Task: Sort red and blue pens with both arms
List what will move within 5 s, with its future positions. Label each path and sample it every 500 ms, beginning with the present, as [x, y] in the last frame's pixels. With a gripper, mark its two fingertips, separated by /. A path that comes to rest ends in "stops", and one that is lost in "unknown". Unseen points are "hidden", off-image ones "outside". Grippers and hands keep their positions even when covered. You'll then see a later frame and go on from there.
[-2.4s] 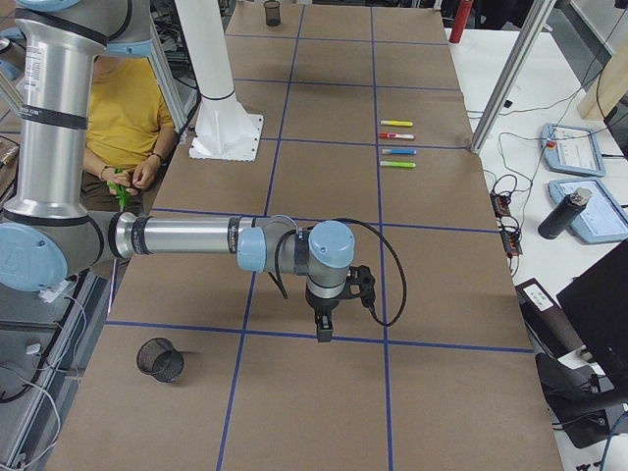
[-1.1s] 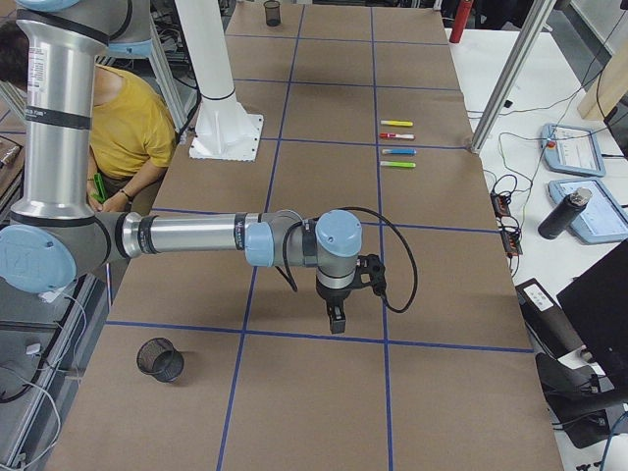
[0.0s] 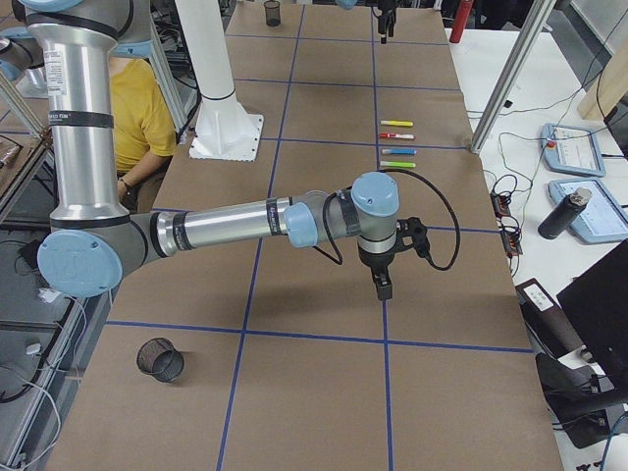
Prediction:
right gripper: [384, 44]/[384, 40] [387, 71]/[387, 67] [390, 97]/[390, 93] [388, 114]/[388, 110] [385, 127]/[385, 123] [383, 138]/[383, 133] [383, 138]/[383, 133] [383, 138]/[383, 134] [383, 138]/[383, 134] [383, 138]/[383, 134] [384, 131]/[384, 128]

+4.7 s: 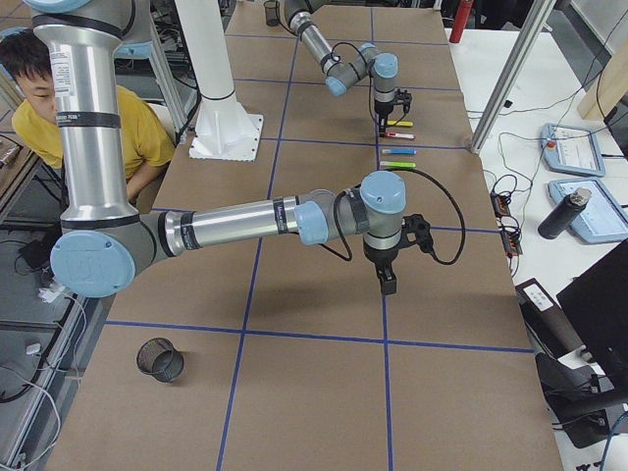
red and white pen: [396, 136] [399, 124] [402, 111] [405, 99] [399, 61] hidden hidden hidden hidden hidden hidden
right gripper: [383, 137]/[383, 134] [385, 125]/[385, 122] [387, 112]/[387, 109] [389, 100]/[389, 97] [384, 62]/[384, 59] outside outside outside outside outside outside

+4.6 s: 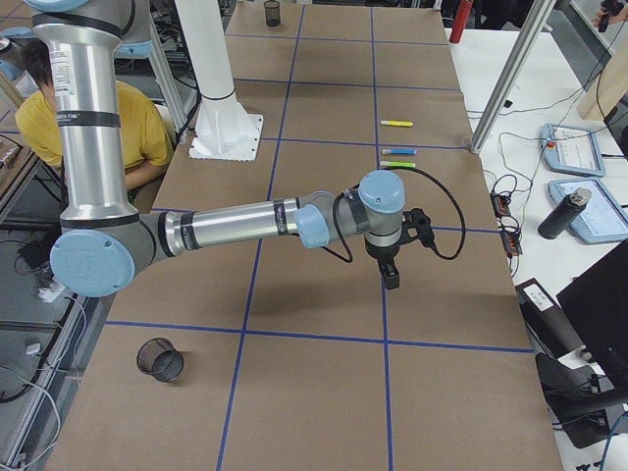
left gripper: [392, 288]/[391, 281] [395, 282]/[394, 274] [397, 276]/[396, 268] [399, 272]/[398, 264] [399, 269]/[398, 262] [399, 269]/[398, 262] [397, 270]/[396, 263] [395, 272]/[394, 264] [393, 273]/[392, 265] [391, 270]/[390, 263] [390, 231]/[389, 225]

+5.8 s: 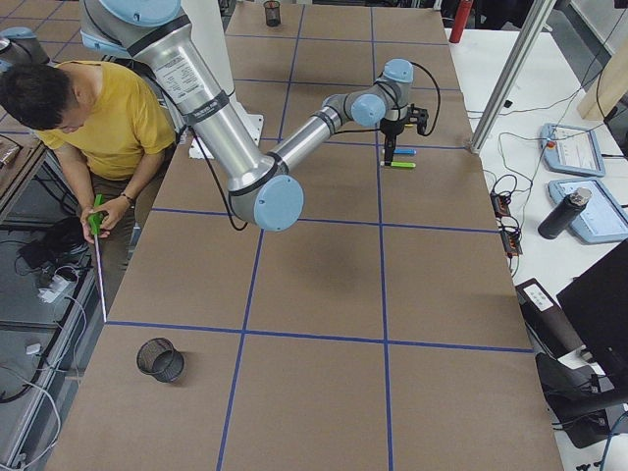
blue pen: [398, 151] [398, 151] [398, 151] [398, 151] [398, 151] [398, 151] [398, 151] [398, 151] [399, 150] [402, 144] [411, 131]
left gripper: [388, 166]/[388, 161] [386, 162]/[386, 157] [384, 157]/[384, 152] [384, 155]/[384, 150] [384, 154]/[384, 150] [384, 155]/[384, 151] [384, 155]/[384, 151] [383, 155]/[383, 151] [383, 153]/[383, 150] [386, 146]/[386, 143] [394, 133]/[394, 130]

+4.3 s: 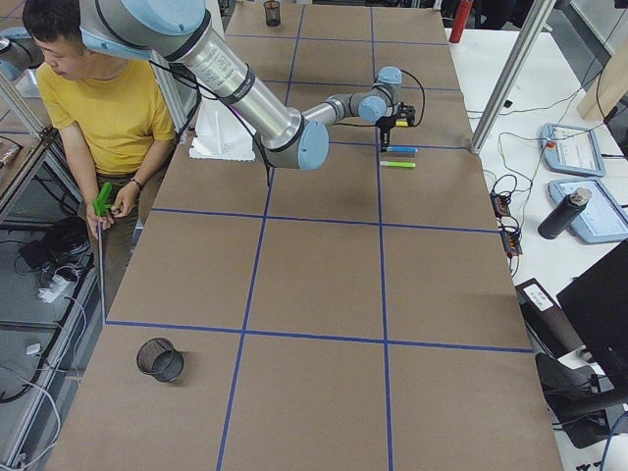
blue pen: [399, 149] [408, 136] [414, 135] [417, 159] [419, 182] [395, 224] [365, 269] [317, 301] [255, 323] [198, 343] [189, 333]
left gripper: [384, 151]/[384, 148] [391, 138]/[391, 135] [396, 138]/[396, 135] [396, 162]/[396, 159] [396, 187]/[396, 183] [369, 229]/[369, 225] [335, 276]/[335, 271] [291, 299]/[291, 294] [239, 307]/[238, 302] [192, 313]/[190, 308] [185, 306]/[183, 301]

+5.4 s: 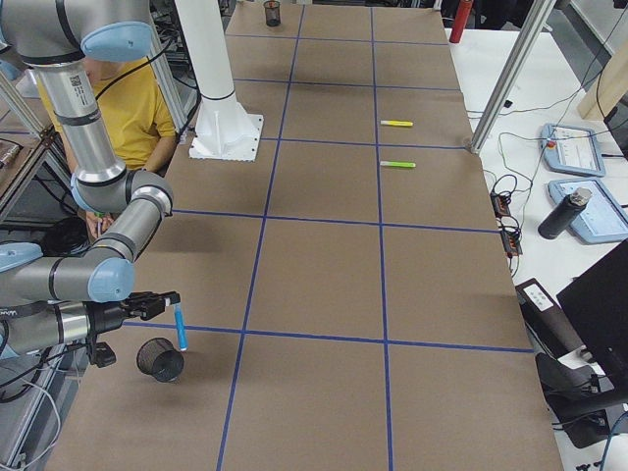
blue pen: [181, 325] [170, 325] [159, 325] [150, 331] [143, 339] [150, 345] [157, 350] [164, 355] [162, 354] hidden hidden
left gripper: [180, 300]/[178, 295] [169, 300]/[167, 295] [159, 299]/[157, 294] [152, 306]/[150, 301] [145, 313]/[144, 309] [147, 315]/[146, 311] [149, 317]/[148, 312] [150, 320]/[150, 315] [138, 345]/[138, 340] [155, 359]/[155, 353] [188, 367]/[186, 359]

